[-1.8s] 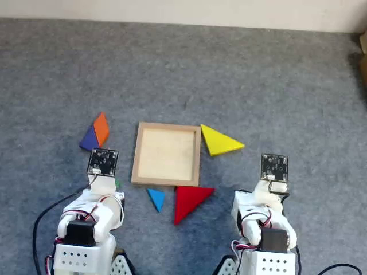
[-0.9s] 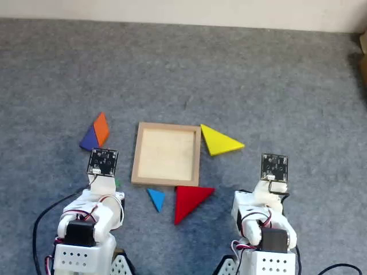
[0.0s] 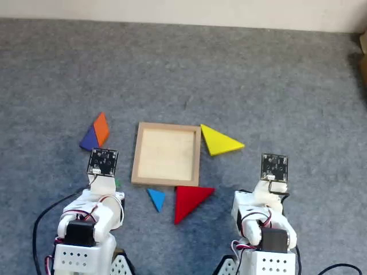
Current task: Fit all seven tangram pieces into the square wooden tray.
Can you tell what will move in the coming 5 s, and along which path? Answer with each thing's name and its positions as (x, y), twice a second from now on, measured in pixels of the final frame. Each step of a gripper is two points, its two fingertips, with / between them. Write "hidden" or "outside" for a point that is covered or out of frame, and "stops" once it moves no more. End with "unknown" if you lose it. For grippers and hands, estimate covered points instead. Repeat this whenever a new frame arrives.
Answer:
large yellow triangle: (219, 142) (219, 142) (219, 142) (219, 142) (219, 142) (219, 142) (219, 142) (219, 142) (219, 142) (222, 144) (230, 152)
right gripper: (259, 188)/(266, 188) (259, 188)/(266, 188) (281, 174)/(289, 175) (293, 153)/(302, 153) (274, 124)/(284, 123) (251, 125)/(261, 122) (230, 133)/(239, 129) (213, 139)/(221, 134) (213, 141)/(222, 135) (217, 143)/(225, 138) (223, 150)/(232, 145)

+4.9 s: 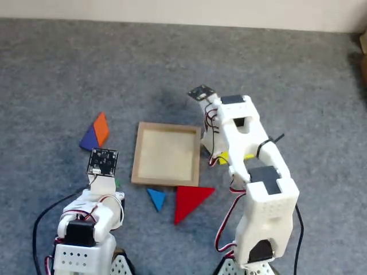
large yellow triangle: (229, 151) (234, 155) (239, 158) (242, 161) (243, 161) (243, 161) (243, 162) (243, 160) (244, 159) (243, 155) (240, 150)
right gripper: (222, 150)/(231, 144) (229, 149)/(238, 146) (236, 149)/(245, 147) (235, 157)/(245, 156) (232, 162)/(243, 159) (232, 161)/(243, 159) (232, 163)/(243, 160) (234, 162)/(245, 159) (236, 160)/(248, 157) (237, 150)/(249, 149) (234, 139)/(249, 140)

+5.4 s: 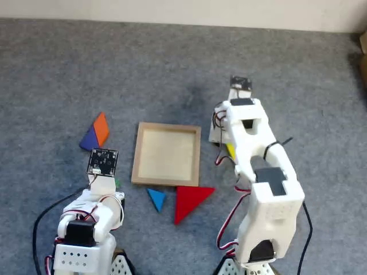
large yellow triangle: (240, 150) (240, 149) (240, 148) (242, 150) (231, 146) (196, 147) (187, 149) (187, 150) stops
right gripper: (226, 141)/(248, 142) (225, 142)/(250, 143) (224, 142)/(252, 144) (225, 146)/(249, 146) (214, 143)/(237, 141) (177, 147)/(201, 142) (169, 147)/(193, 144) (169, 148)/(194, 146) (169, 147)/(194, 144) (171, 147)/(194, 143) (176, 146)/(195, 142)

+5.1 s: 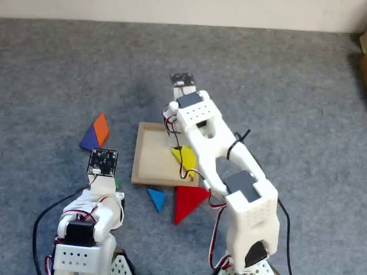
large red triangle: (189, 199) (189, 199) (189, 199) (189, 199) (189, 199) hidden hidden hidden (234, 180) stops
right gripper: (177, 146)/(196, 142) (179, 150)/(196, 146) (182, 154)/(196, 149) (179, 174)/(192, 169) (177, 194)/(188, 189) (199, 198)/(210, 193) (229, 197)/(239, 192) (230, 185)/(240, 180) (227, 180)/(238, 174) (222, 184)/(233, 177) (221, 182)/(234, 175)

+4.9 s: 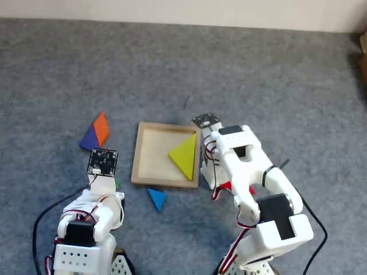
large red triangle: (235, 180) (235, 180) (235, 180) (235, 180) (235, 180) (235, 180) (235, 180) (234, 177) (233, 160) (223, 149) (226, 149)
right gripper: (221, 183)/(233, 176) (220, 180)/(236, 172) (220, 181)/(237, 171) (219, 181)/(237, 171) (219, 182)/(237, 172) (220, 183)/(237, 173) (221, 182)/(238, 173) (222, 177)/(238, 168) (221, 162)/(237, 152) (211, 151)/(226, 140) (214, 148)/(229, 138)

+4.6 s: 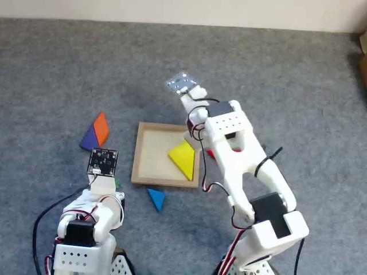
large red triangle: (221, 147) (227, 149) (233, 152) (239, 154) (239, 154) (239, 154) (239, 154) (240, 154) stops
right gripper: (209, 148)/(224, 137) (215, 148)/(230, 139) (221, 147)/(236, 140) (227, 146)/(241, 141) (227, 157)/(242, 146) (227, 168)/(242, 151) (227, 171)/(243, 151) (227, 173)/(244, 152) (228, 174)/(246, 152) (230, 175)/(247, 153) (232, 174)/(248, 152)

